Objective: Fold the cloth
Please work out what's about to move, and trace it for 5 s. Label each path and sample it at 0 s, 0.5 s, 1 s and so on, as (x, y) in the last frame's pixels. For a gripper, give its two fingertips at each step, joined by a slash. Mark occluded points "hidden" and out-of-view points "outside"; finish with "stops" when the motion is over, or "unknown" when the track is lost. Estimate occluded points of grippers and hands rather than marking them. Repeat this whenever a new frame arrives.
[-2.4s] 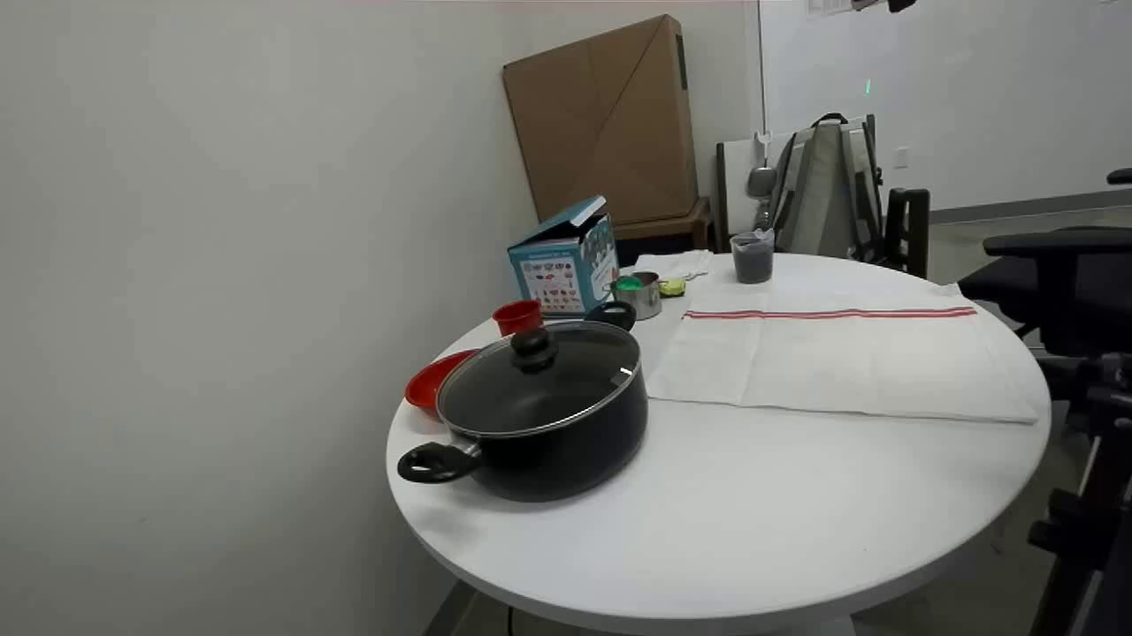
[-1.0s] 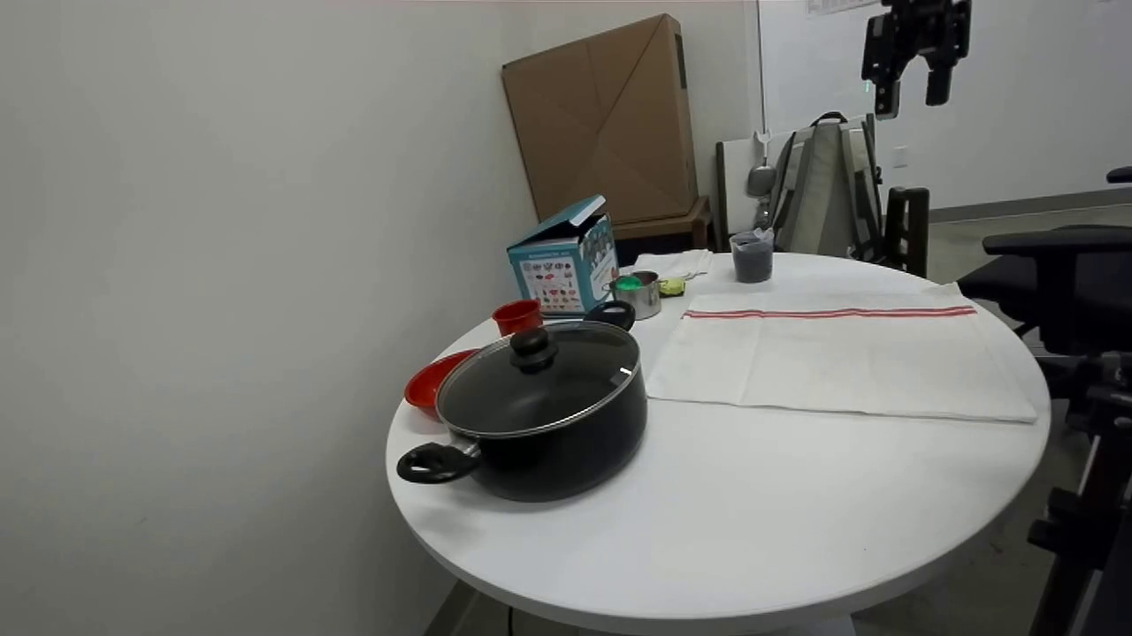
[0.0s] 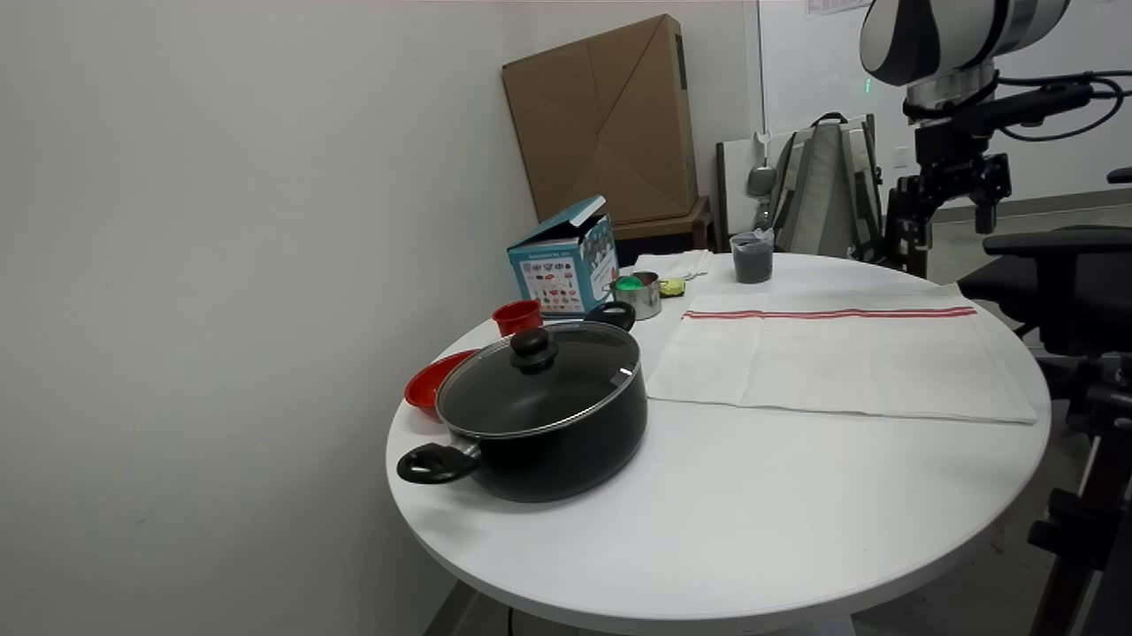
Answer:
white cloth with red stripes: (837, 352) (837, 352) (837, 352) (837, 352) (837, 351) (841, 349) (845, 347) (845, 344) (844, 342) (835, 338) (821, 334)
gripper: (984, 233)/(928, 249) (990, 249)/(935, 266) (996, 274)/(941, 289) (964, 280)/(922, 290) (948, 293)/(937, 295) (948, 291)/(943, 292) (926, 286)/(922, 287) (901, 263)/(897, 264) (876, 250)/(872, 250) (842, 241)/(837, 241) (807, 236)/(803, 236)

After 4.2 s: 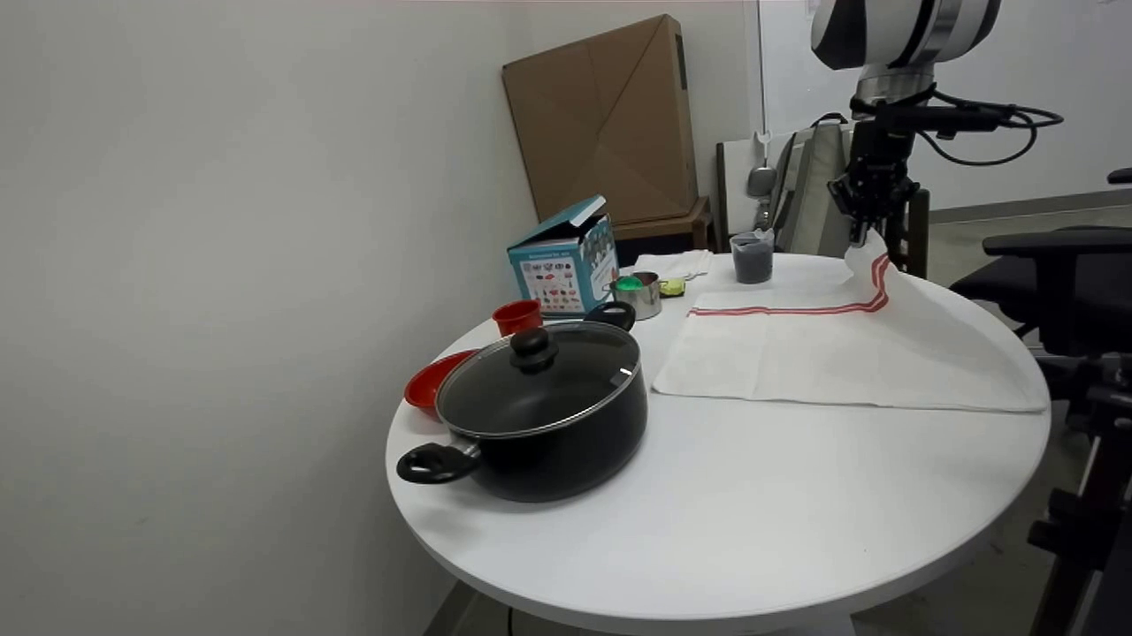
white cloth with red stripes: (844, 341) (830, 337) (815, 332) (809, 329) (789, 328) (783, 327) (781, 327) (777, 328) stops
gripper: (865, 247)/(860, 247) (825, 236)/(820, 236) (806, 241)/(802, 241) (810, 242)/(806, 242) (779, 224)/(776, 223) (762, 232)/(758, 231) (761, 246)/(758, 245) (755, 261)/(752, 261) (739, 251)/(736, 251) (753, 251)/(724, 245) (759, 253)/(709, 247)

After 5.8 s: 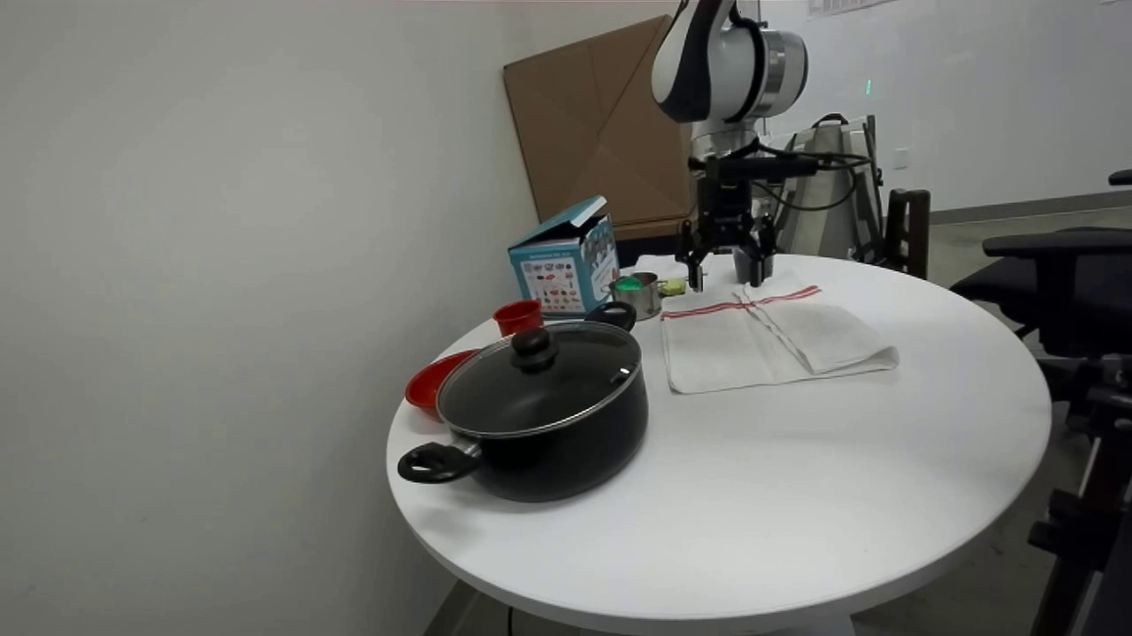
gripper: (756, 288)/(703, 294) (794, 311)/(750, 335) (808, 321)/(785, 358) (780, 318)/(766, 358) (757, 333)/(741, 376) (723, 338)/(706, 380) (713, 349)/(696, 391) (702, 352)/(685, 392) (693, 358)/(676, 397) (687, 369)/(675, 397) (680, 387)/(679, 390)

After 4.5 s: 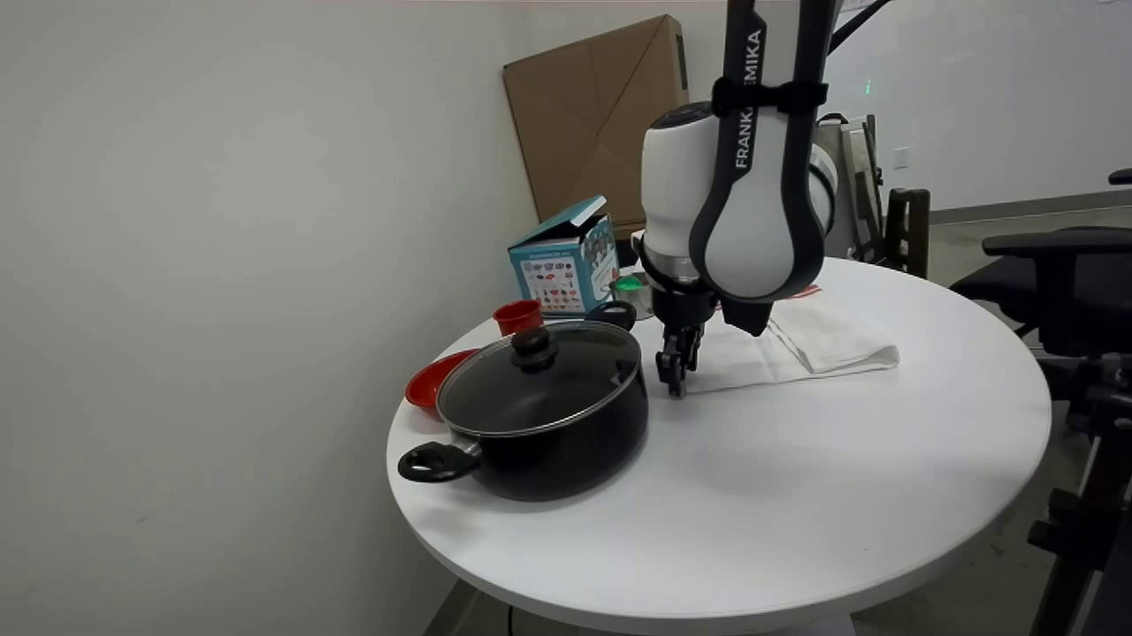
white cloth with red stripes: (773, 334) (773, 334) (771, 331) (773, 327) (783, 324) (793, 320) (805, 317) (837, 323) (861, 332) stops
gripper: (686, 370)/(675, 397) (680, 387)/(679, 390) (667, 368)/(664, 371) (681, 327)/(678, 329) (721, 303)/(718, 304) (751, 262)/(748, 263) (821, 252)/(817, 253) (918, 279)/(914, 281) (1055, 295)/(1031, 307) (1055, 291)/(1009, 318) (1045, 286)/(998, 315)

